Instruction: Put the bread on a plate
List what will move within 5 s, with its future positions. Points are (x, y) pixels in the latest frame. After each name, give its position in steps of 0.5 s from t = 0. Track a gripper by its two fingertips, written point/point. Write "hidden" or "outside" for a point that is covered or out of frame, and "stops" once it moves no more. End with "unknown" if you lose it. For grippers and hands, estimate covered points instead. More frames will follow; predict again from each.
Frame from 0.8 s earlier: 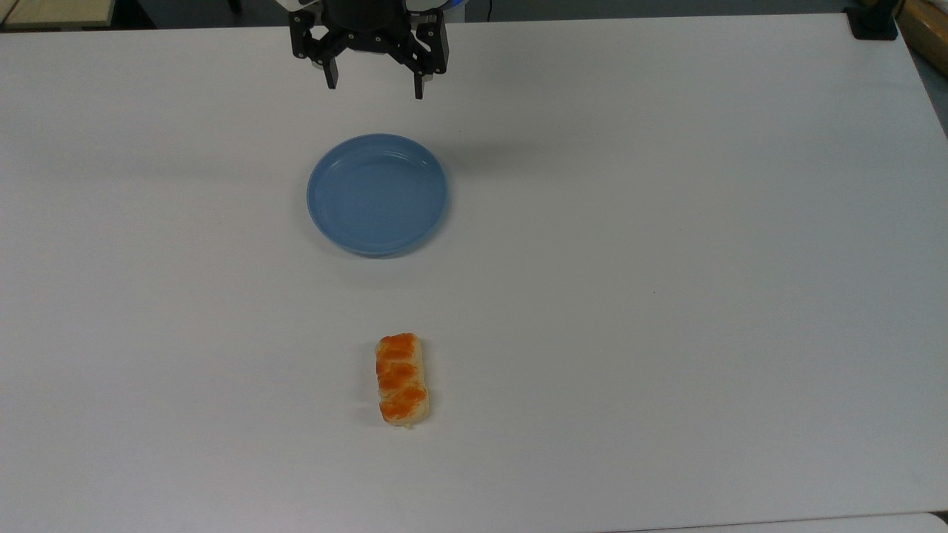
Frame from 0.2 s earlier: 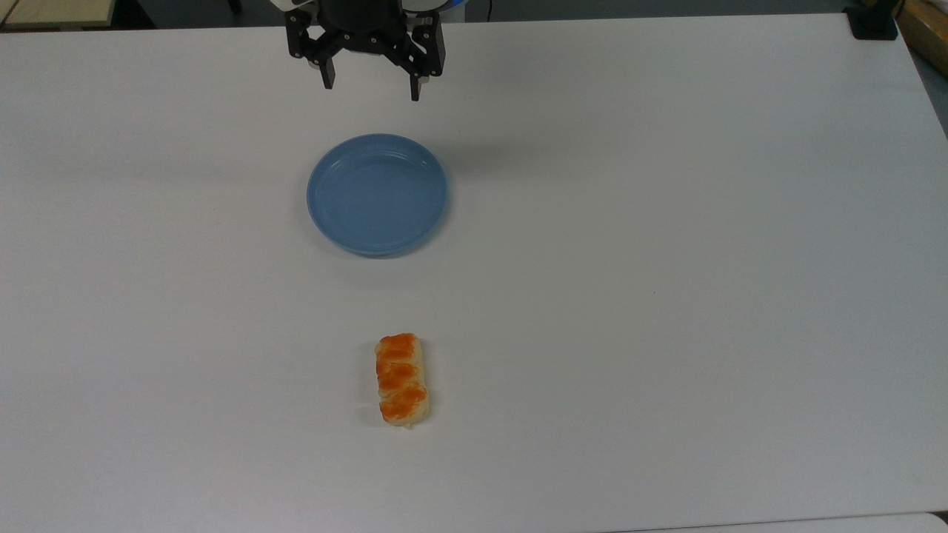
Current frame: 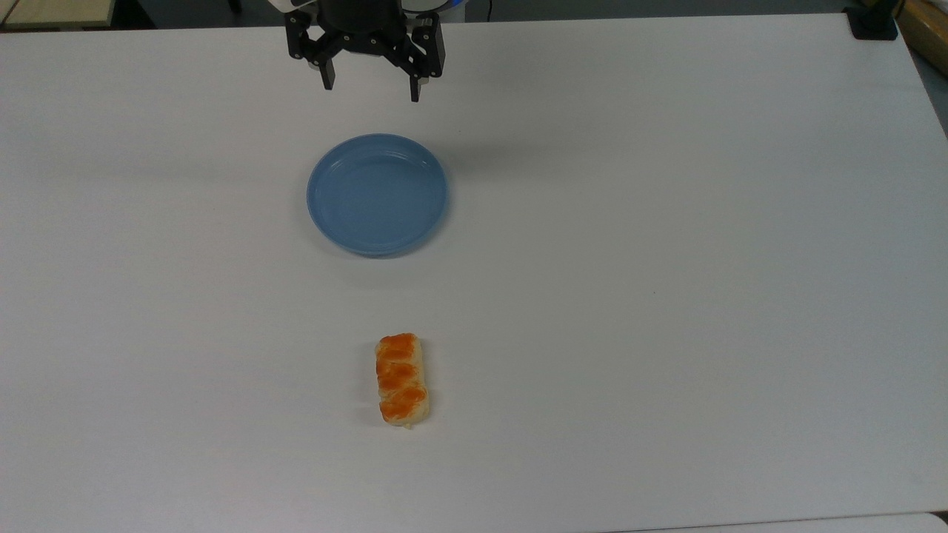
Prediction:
gripper: (333, 84)/(410, 95) (333, 85)/(410, 96) (322, 84)/(399, 96) (322, 84)/(400, 96) (324, 95)/(401, 107) (326, 130)/(403, 137) (323, 223)/(401, 231) (342, 311)/(415, 317) (345, 345)/(414, 350) (360, 372)/(427, 378) (367, 377)/(432, 384)

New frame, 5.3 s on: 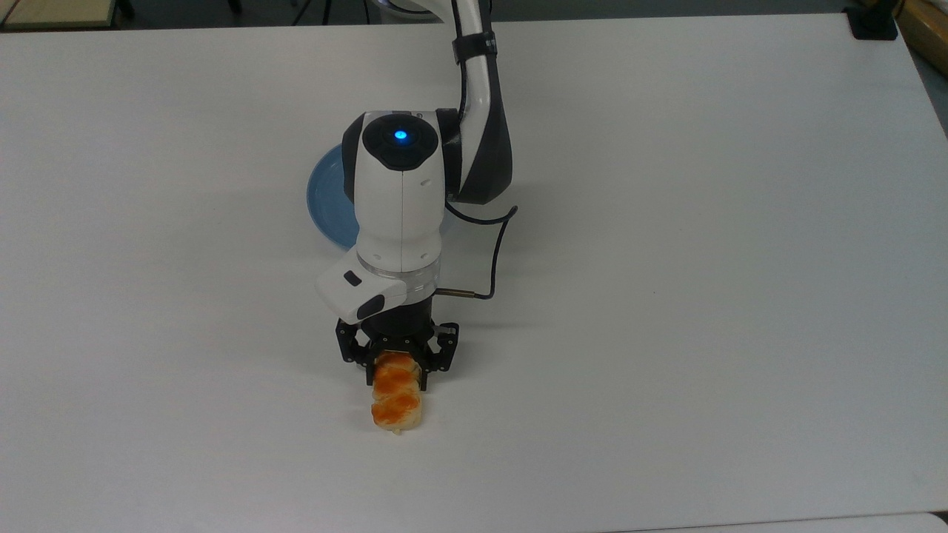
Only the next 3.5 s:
golden bread loaf: (397, 386) (383, 366) (370, 281) (376, 201) (379, 187) (384, 195) stops
gripper: (371, 382)/(422, 387) (371, 383)/(397, 386) (358, 270)/(385, 273) (357, 187)/(384, 188) (364, 182)/(391, 182) (366, 197)/(402, 197) (351, 192)/(414, 192) (324, 107)/(398, 115)

